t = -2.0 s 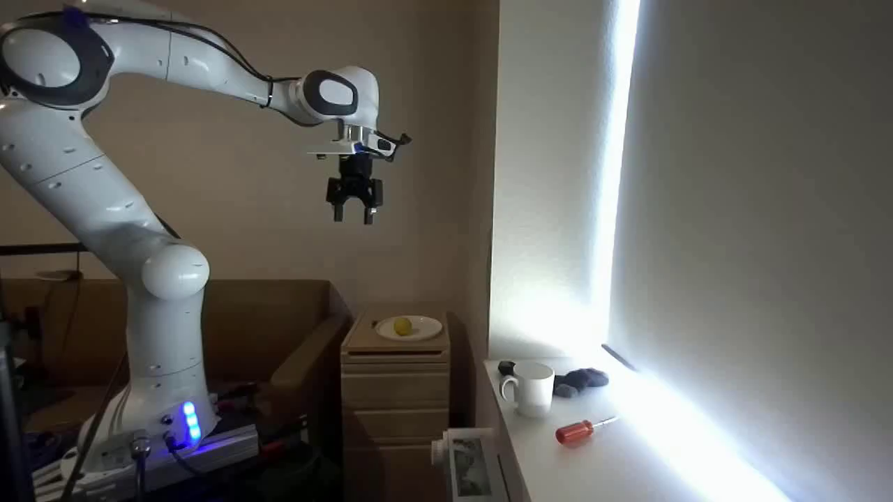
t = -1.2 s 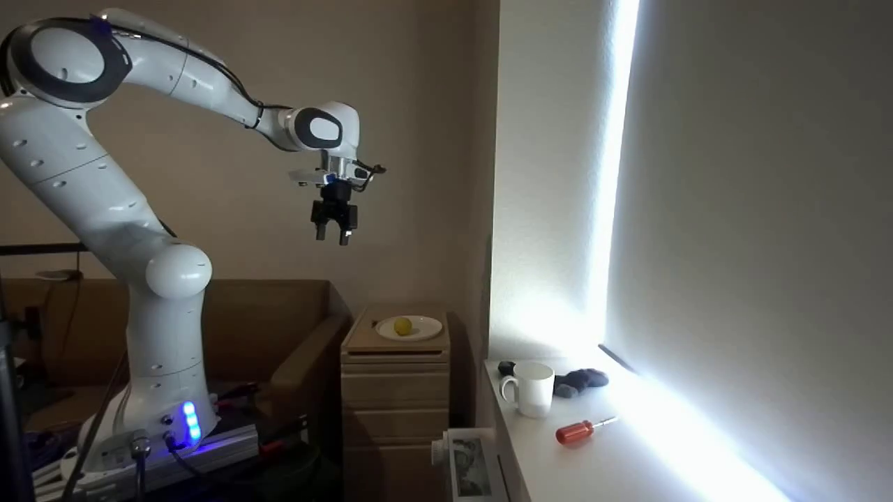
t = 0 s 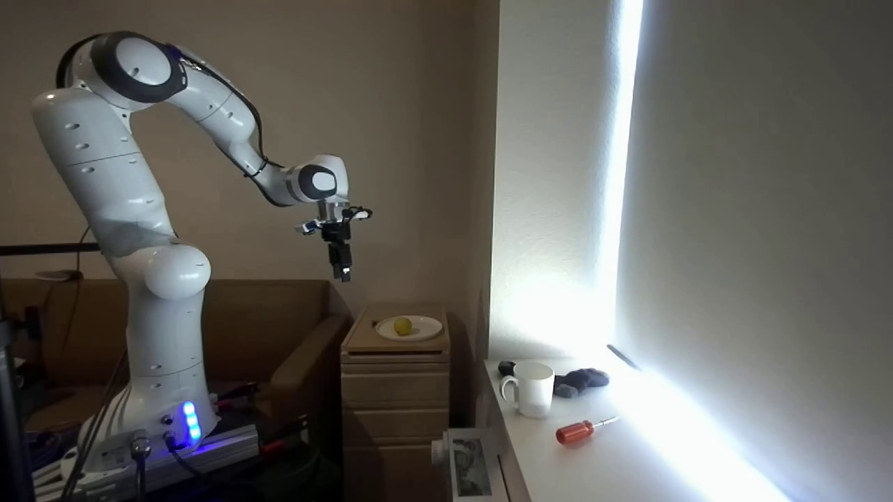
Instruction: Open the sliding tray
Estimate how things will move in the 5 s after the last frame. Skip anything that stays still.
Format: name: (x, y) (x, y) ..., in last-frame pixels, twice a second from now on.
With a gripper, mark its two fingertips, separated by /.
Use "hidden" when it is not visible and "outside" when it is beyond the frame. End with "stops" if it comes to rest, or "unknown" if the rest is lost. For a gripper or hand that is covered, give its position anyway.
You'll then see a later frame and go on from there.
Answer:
gripper: (348, 280)/(339, 278) (346, 290)/(339, 288) (331, 316)/(328, 308) (328, 324)/(325, 317) (329, 337)/(334, 326) (332, 344)/(340, 332) (349, 356)/(356, 343) (348, 360)/(357, 346) (347, 363)/(354, 348) (354, 372)/(360, 357) (352, 369)/(359, 354)

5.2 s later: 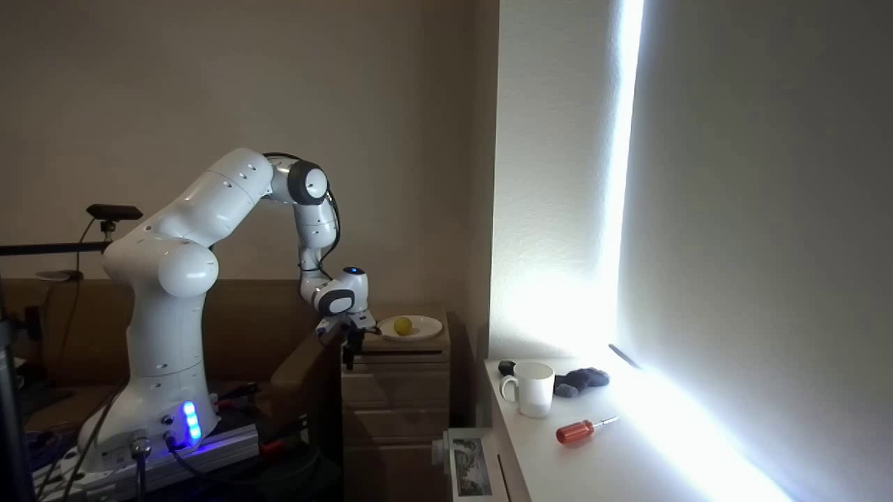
gripper: (352, 369)/(359, 354) (352, 370)/(359, 355) (356, 372)/(362, 358) (354, 371)/(364, 361) (364, 374)/(377, 364) (358, 373)/(369, 362) (356, 375)/(362, 361) stops

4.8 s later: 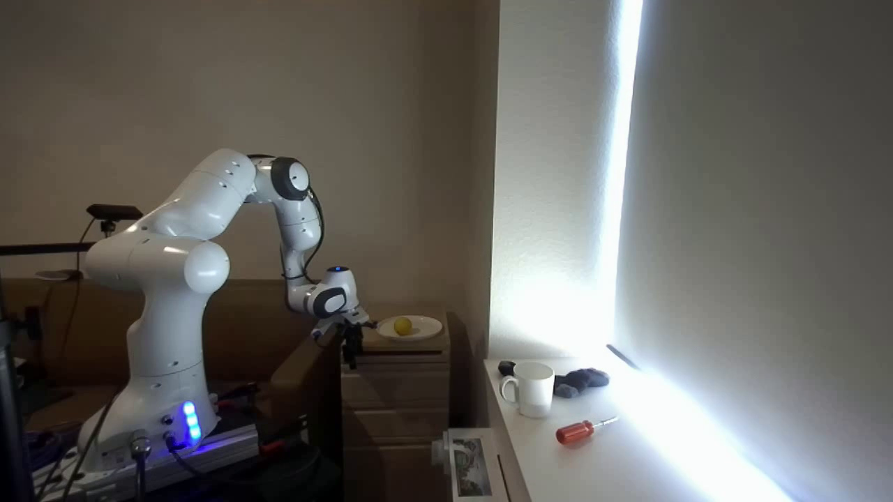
gripper: (355, 368)/(360, 353) (355, 369)/(360, 355) (353, 371)/(361, 358) (354, 371)/(361, 357) (358, 374)/(364, 356) (359, 373)/(364, 357) (360, 372)/(365, 358) (365, 376)/(371, 362) (381, 413)/(394, 400) (394, 390)/(407, 375) (363, 355)/(369, 340)

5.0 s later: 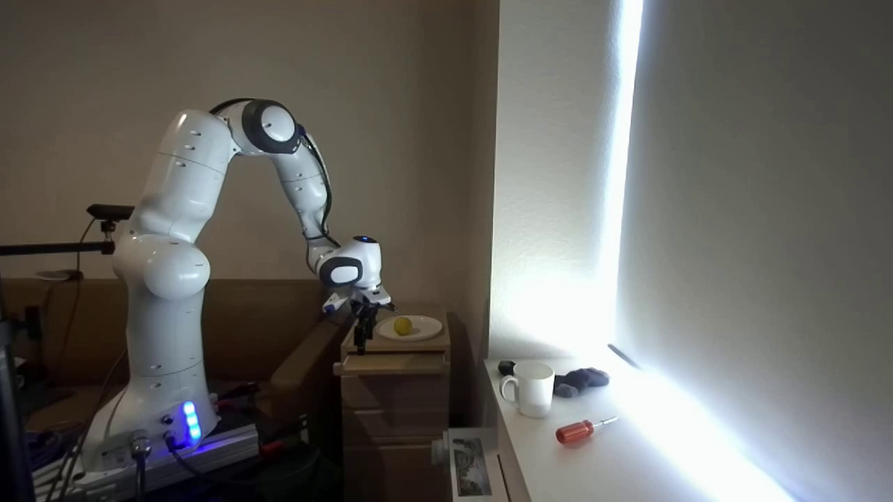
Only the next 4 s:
gripper: (363, 355)/(369, 340) (357, 356)/(364, 341) (361, 372)/(369, 358) (364, 375)/(372, 360) (363, 379)/(371, 364) (363, 381)/(371, 367) (370, 387)/(383, 375) (382, 398)/(399, 387) (384, 397)/(403, 387)

